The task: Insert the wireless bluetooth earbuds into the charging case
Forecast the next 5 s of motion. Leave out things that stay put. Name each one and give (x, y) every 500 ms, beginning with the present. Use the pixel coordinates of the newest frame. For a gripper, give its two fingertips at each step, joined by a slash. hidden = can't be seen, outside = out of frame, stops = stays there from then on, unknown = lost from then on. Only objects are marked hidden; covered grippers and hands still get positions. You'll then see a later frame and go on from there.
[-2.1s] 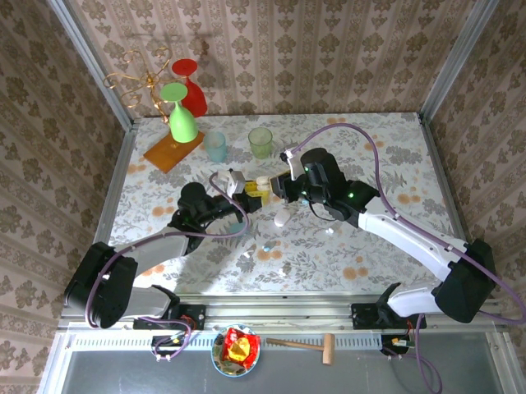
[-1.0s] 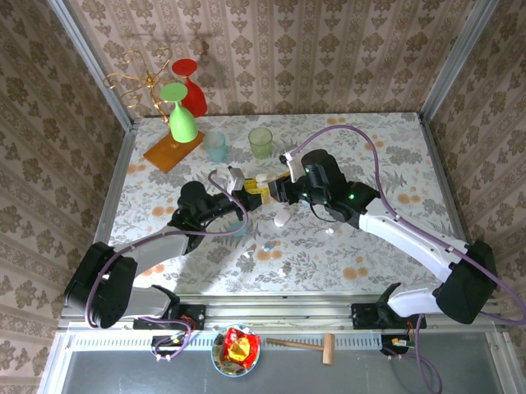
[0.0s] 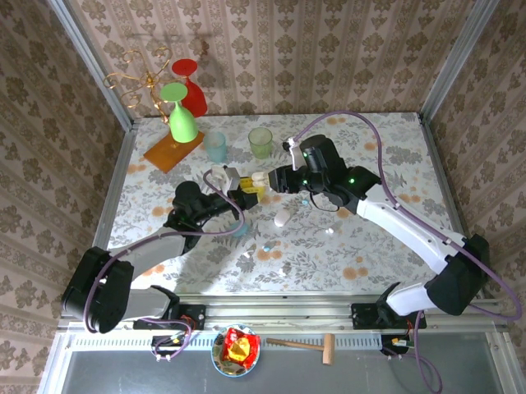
white rectangular charging case: (261, 179) (260, 179) (259, 178) (257, 178) (259, 178) (258, 179) (257, 179) (254, 181) (252, 185) stops
robot's left gripper: (261, 183)/(263, 187) (261, 184)/(263, 188) (259, 182)/(262, 186) (259, 182)/(261, 186) (259, 182)/(261, 186) (259, 182)/(261, 186) (258, 184)/(261, 188) (257, 184)/(259, 189) (255, 189)/(256, 193) (254, 194)/(255, 198) (251, 189)/(252, 193)
robot's right gripper: (270, 177)/(282, 174) (267, 180)/(280, 175) (269, 180)/(282, 176) (266, 181)/(280, 176) (270, 171)/(280, 169) (266, 179)/(276, 178) (261, 178)/(270, 177) (262, 180)/(267, 179) (259, 186)/(262, 184) (257, 195)/(259, 191) (254, 191)/(259, 179)

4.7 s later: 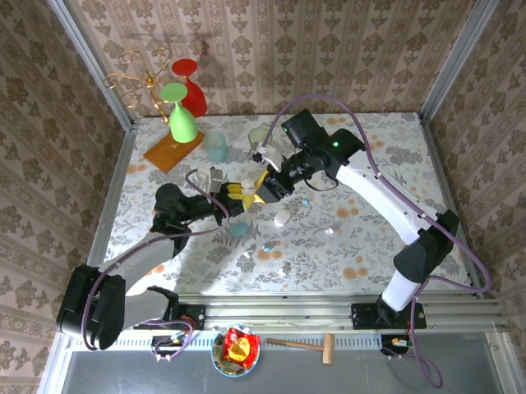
white rectangular charging case: (248, 187) (248, 185) (246, 176) (243, 177) (240, 178) (239, 179) (239, 179) (239, 179) (238, 178) (231, 174) (221, 169)
robot's left gripper: (252, 192)/(253, 197) (251, 188)/(252, 193) (247, 179)/(249, 184) (243, 179)/(246, 184) (242, 180)/(245, 185) (241, 180)/(244, 185) (241, 180)/(244, 185) (241, 180)/(244, 185) (241, 179)/(243, 184) (239, 177)/(242, 182) (222, 172)/(226, 176)
robot's right gripper: (255, 196)/(258, 188) (255, 183)/(263, 170) (261, 178)/(277, 170) (255, 180)/(267, 177) (253, 178)/(263, 176) (248, 174)/(261, 171) (251, 180)/(262, 177) (250, 181)/(262, 177) (248, 175)/(258, 173) (250, 182)/(264, 178) (275, 217)/(290, 213)

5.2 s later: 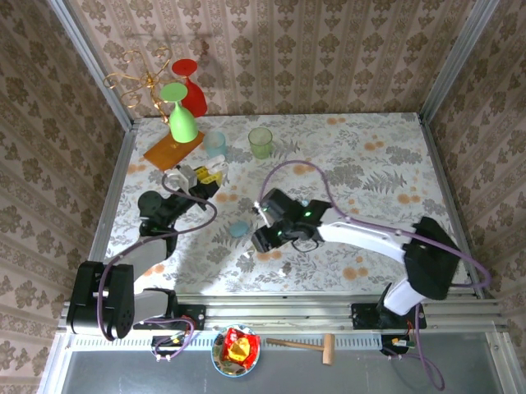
white rectangular charging case: (217, 167) (208, 167) (206, 167) (206, 168) (206, 168) (206, 168) (205, 168) (208, 170) (218, 176) (218, 178) (217, 181)
white earbud: (249, 253) hidden hidden hidden hidden hidden hidden hidden hidden (304, 236) (304, 236)
robot's left gripper: (216, 169)/(219, 172) (205, 167)/(209, 170) (204, 168)/(208, 171) (204, 168)/(208, 171) (204, 168)/(208, 171) (204, 169)/(208, 172) (203, 169)/(208, 172) (208, 172)/(212, 175) (218, 179)/(222, 183) (216, 180)/(220, 184) (216, 183)/(219, 188)
robot's right gripper: (258, 242)/(270, 235) (242, 254)/(250, 247) (248, 255)/(255, 249) (250, 247)/(258, 242) (252, 240)/(262, 235) (246, 238)/(253, 234) (249, 239)/(253, 237) (278, 234)/(281, 233) (297, 233)/(307, 235) (297, 227)/(310, 222) (296, 234)/(305, 228)

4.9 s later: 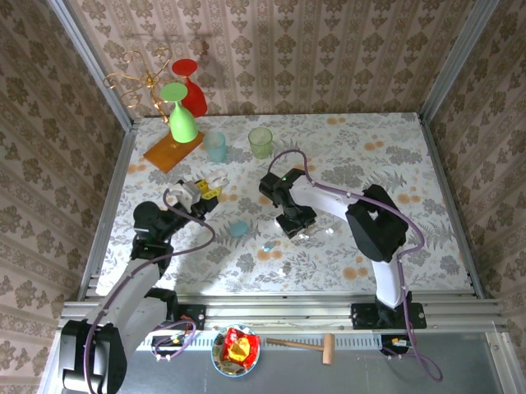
white rectangular charging case: (217, 181) (216, 181) (216, 181) (217, 182) (219, 183) (219, 183) (219, 183) (232, 186) (253, 189) (259, 188) (259, 185)
white earbud: (304, 236) (304, 236) (304, 236) (304, 236) (304, 237) (305, 238) (303, 237) hidden (266, 188) hidden hidden
robot's left gripper: (216, 183)/(219, 187) (215, 184)/(219, 188) (215, 184)/(219, 188) (217, 185)/(221, 189) (219, 186)/(222, 190) (219, 186)/(222, 190) (219, 186)/(222, 190) (231, 188)/(234, 193) (253, 192)/(255, 197) (261, 189)/(264, 194) (262, 186)/(264, 191)
robot's right gripper: (295, 233)/(306, 227) (299, 237)/(306, 231) (300, 237)/(305, 233) (296, 225)/(302, 221) (300, 235)/(308, 229) (300, 238)/(306, 234) (300, 237)/(305, 234) (287, 206)/(292, 202) (269, 183)/(274, 179) (257, 184)/(261, 180) (253, 183)/(257, 179)

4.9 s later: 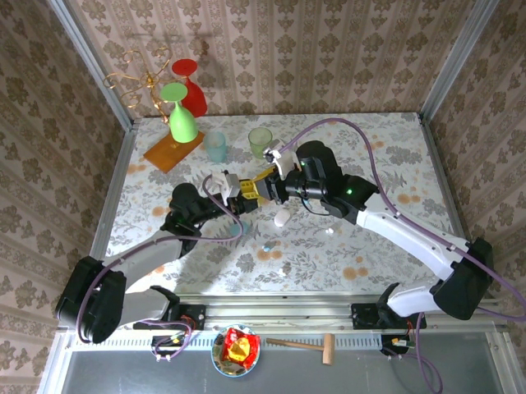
white rectangular charging case: (259, 185) (259, 183) (259, 181) (259, 180) (259, 180) (260, 180) (263, 184) (262, 189) (260, 185) (266, 180) (277, 174)
robot's left gripper: (263, 187)/(265, 192) (262, 184)/(264, 189) (261, 183)/(264, 188) (261, 183)/(264, 187) (261, 183)/(264, 187) (261, 183)/(263, 187) (262, 187)/(264, 192) (261, 190)/(263, 195) (255, 185)/(258, 190) (259, 187)/(259, 192) (254, 176)/(259, 195)
robot's right gripper: (254, 183)/(257, 179) (253, 184)/(258, 179) (257, 181)/(267, 173) (257, 183)/(277, 170) (261, 182)/(280, 170) (263, 182)/(283, 170) (261, 157)/(281, 150) (263, 176)/(283, 171) (266, 187)/(284, 180) (263, 193)/(268, 187) (266, 193)/(268, 190)

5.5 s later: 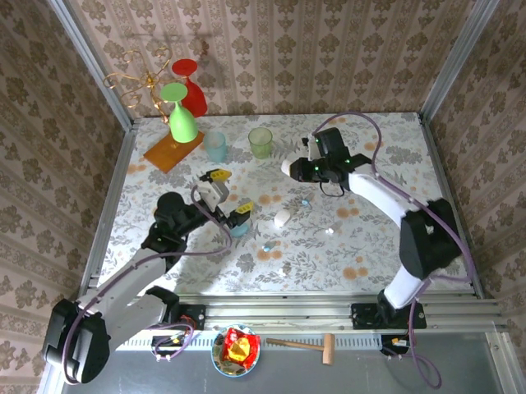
white rectangular charging case: (288, 168) (298, 173) (306, 172) stops
white oval charging case: (282, 218) (282, 218) (282, 218) (282, 218) (282, 218) (284, 215) (290, 205) (292, 202) (292, 196) (290, 190) (289, 183)
robot's left gripper: (232, 175)/(252, 201) (231, 186)/(251, 209) (251, 198)/(272, 218) (272, 210)/(286, 224) (276, 209)/(285, 218) (280, 208)/(288, 217) (286, 200)/(292, 211) (290, 195)/(295, 208) (288, 192)/(296, 209) (282, 176)/(294, 197) (283, 176)/(292, 192)
robot's right gripper: (292, 172)/(295, 172) (299, 176)/(304, 178) (308, 168)/(324, 175) (322, 180)/(341, 185) (326, 182)/(345, 187) (323, 185)/(341, 189) (304, 196)/(316, 204) (298, 194)/(305, 202) (297, 197)/(299, 201) (298, 179)/(298, 182) (297, 176)/(297, 180)

